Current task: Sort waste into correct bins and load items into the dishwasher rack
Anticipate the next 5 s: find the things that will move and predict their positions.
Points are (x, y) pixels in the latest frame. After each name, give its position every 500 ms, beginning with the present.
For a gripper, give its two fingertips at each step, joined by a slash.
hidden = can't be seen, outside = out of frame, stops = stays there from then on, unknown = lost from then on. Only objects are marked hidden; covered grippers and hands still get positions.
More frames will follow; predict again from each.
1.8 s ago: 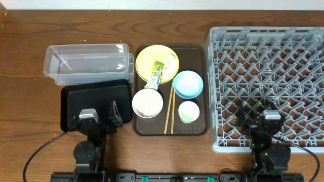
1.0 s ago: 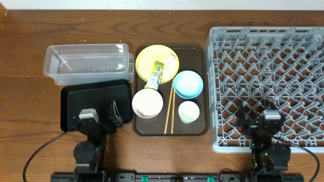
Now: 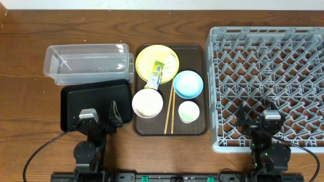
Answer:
green snack wrapper: (155, 75) (155, 75) (155, 75) (155, 75) (155, 75) (155, 75) (155, 75) (155, 75) (155, 75) (154, 75) (142, 73)
robot's left gripper: (88, 105)/(113, 102) (88, 105)/(113, 102) (88, 106)/(114, 102) (88, 101)/(113, 97) (100, 96)/(125, 92) (109, 87)/(132, 84) (119, 51)/(144, 54) (136, 48)/(160, 53) (144, 62)/(165, 67) (152, 77)/(159, 79) (148, 66)/(149, 67)
robot's right gripper: (241, 103)/(270, 103) (241, 103)/(270, 103) (242, 103)/(271, 103) (248, 101)/(277, 103) (244, 96)/(273, 96) (240, 94)/(267, 94) stops

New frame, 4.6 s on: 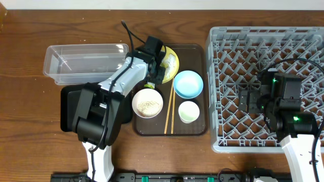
green snack wrapper: (154, 75) (139, 72) (124, 69) (111, 67) (109, 68) (108, 69) (108, 70) (108, 70) hidden (109, 71) (109, 71)
crumpled white tissue: (170, 65) (170, 65) (170, 65) (170, 65) (170, 65) (170, 65) hidden hidden hidden (101, 64) (101, 64)
robot's left gripper: (153, 77)/(157, 78) (138, 58)/(140, 59) (93, 56)/(110, 51) (120, 50)/(137, 47) (153, 57)/(171, 58) (163, 68)/(169, 69) (153, 55)/(154, 55) (100, 59)/(102, 56) (100, 65)/(113, 53) (144, 82)/(161, 81) (157, 100)/(169, 101)

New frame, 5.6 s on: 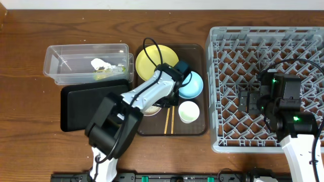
white bowl: (148, 101) (133, 93) (124, 96) (114, 103) (111, 98) (107, 93) (106, 92) (104, 90) (105, 92) (105, 91) (110, 90)
rice: (148, 105) (133, 97) (120, 99) (109, 109) (106, 113) stops
robot's left gripper: (162, 105)/(162, 105) (148, 91)/(149, 91) (135, 92)/(136, 92) (119, 97)/(119, 97) (113, 92)/(113, 92) (105, 87)/(105, 87) (105, 86)/(105, 86) (104, 84)/(103, 84) (104, 85)/(104, 85) (104, 86)/(104, 86) (110, 84)/(110, 84)

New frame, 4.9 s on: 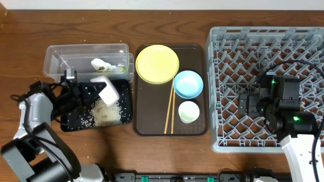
white bowl: (106, 90) (128, 89) (140, 95) (152, 101) stops
white cup: (189, 112) (189, 112) (189, 112) (189, 112) (189, 112) (189, 114) (181, 98) (179, 82) (184, 77) (189, 72) (189, 71)
robot's left gripper: (106, 84)/(106, 84) (137, 88)/(137, 88) (166, 98)/(167, 98) (161, 101)/(170, 105) (169, 91)/(180, 95) (182, 110)/(185, 111) (176, 102)/(177, 102) (159, 54)/(159, 54) (179, 71)/(179, 71) stops
robot's right gripper: (239, 98)/(267, 98) (239, 98)/(267, 99) (239, 98)/(266, 99) (239, 98)/(267, 99) (239, 98)/(267, 99) (239, 99)/(266, 99) (239, 97)/(267, 97) (217, 90)/(238, 82) (189, 91)/(198, 70) (188, 84)/(194, 65) (189, 83)/(193, 68)

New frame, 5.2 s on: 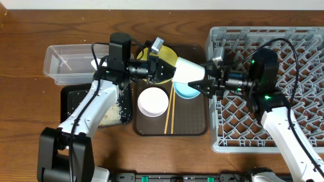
white cup: (188, 71) (192, 68) (233, 68) (269, 98) (278, 114) (273, 119) stops
robot's left gripper: (180, 73)/(181, 72) (172, 77)/(176, 75) (140, 79)/(146, 77) (117, 83)/(125, 81) (116, 85)/(124, 83) (115, 85)/(125, 83) (114, 88)/(126, 85) (114, 90)/(126, 87) stops
robot's right gripper: (189, 82)/(193, 69) (193, 77)/(201, 68) (231, 75)/(244, 73) (270, 102)/(286, 109) (274, 113)/(289, 121) (264, 110)/(288, 123) (250, 71)/(271, 77) (190, 69)/(210, 61) (182, 76)/(198, 68) (185, 89)/(196, 83) (190, 85)/(190, 85)

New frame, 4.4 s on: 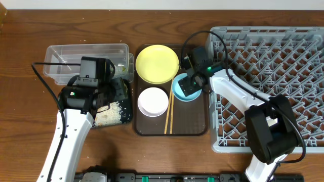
light blue bowl: (186, 87) (185, 86) (183, 84) (215, 29) (240, 31) (237, 38) (234, 38) (242, 34) (234, 43) (228, 52) hidden
pair of wooden chopsticks: (170, 107) (166, 107) (162, 106) stops
robot's right gripper: (183, 88)/(197, 81) (191, 85)/(191, 85) (196, 74)/(196, 74) (239, 22)/(239, 22) (258, 35)/(258, 35) (247, 41)/(247, 41) (245, 41)/(245, 41) (251, 35)/(251, 35) (242, 45)/(242, 45) (226, 64)/(236, 61) (201, 63)/(220, 58)

